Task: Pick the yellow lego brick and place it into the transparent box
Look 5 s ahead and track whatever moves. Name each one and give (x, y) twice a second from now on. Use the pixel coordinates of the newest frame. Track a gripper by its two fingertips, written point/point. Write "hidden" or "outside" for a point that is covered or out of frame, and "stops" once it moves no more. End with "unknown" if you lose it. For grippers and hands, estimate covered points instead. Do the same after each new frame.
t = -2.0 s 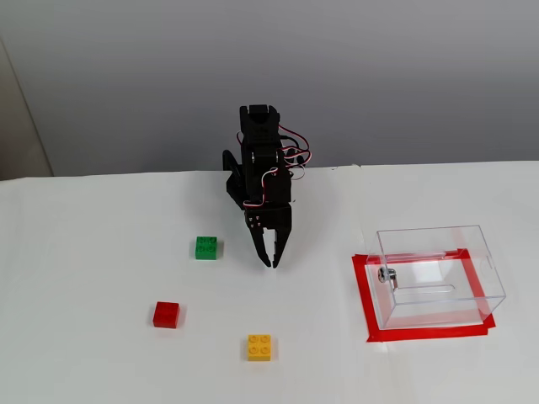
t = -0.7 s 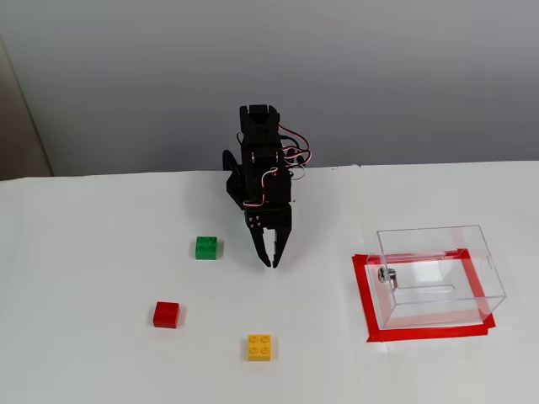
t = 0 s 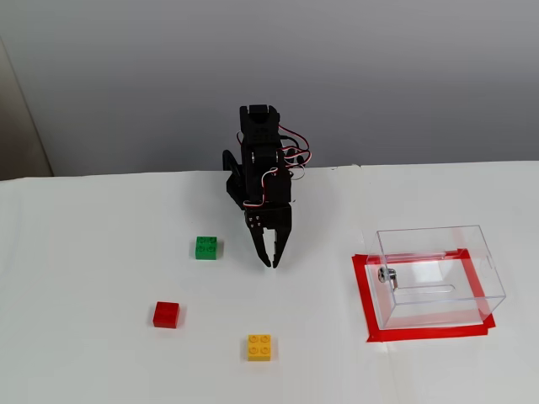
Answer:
black robot gripper: (269, 266)/(275, 267) (268, 266)/(274, 267) (270, 264)/(277, 264) (255, 259)/(273, 259) (224, 267)/(262, 270) (203, 286)/(259, 295) (219, 319)/(276, 322) (220, 333)/(276, 334) (221, 339)/(276, 339) (221, 344)/(276, 344) (235, 348)/(275, 346)

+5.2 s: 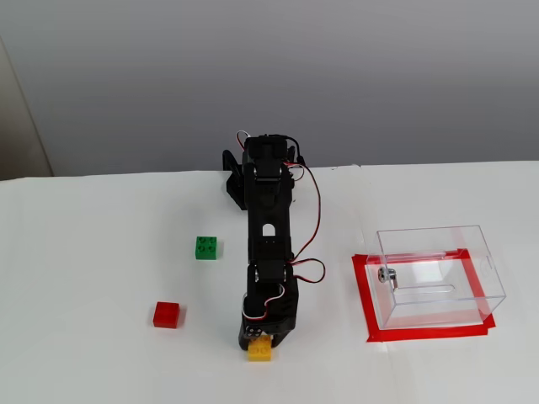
yellow lego brick: (259, 348) (274, 344) (311, 332) (398, 276) (438, 241) (436, 244) (427, 267) (418, 295) stops
black robot gripper: (244, 348)/(275, 346) (258, 345)/(286, 342) (294, 338)/(323, 328) (384, 288)/(404, 266) (427, 255)/(438, 233) (427, 256)/(440, 232) (424, 260)/(440, 234) (414, 265)/(435, 237) (397, 269)/(422, 244) (337, 247)/(345, 246) (288, 253)/(295, 253)

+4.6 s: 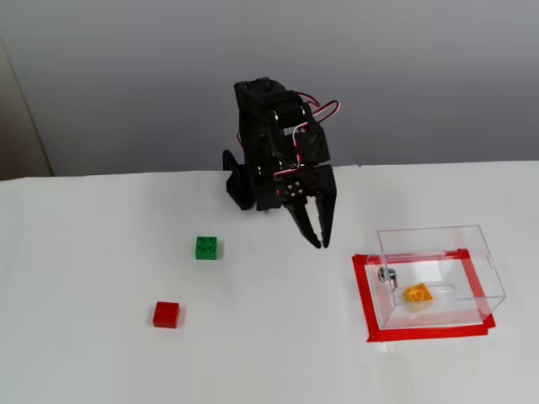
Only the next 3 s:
black robot gripper: (318, 247)/(326, 247) (280, 254)/(287, 255) (273, 270)/(278, 271) stops

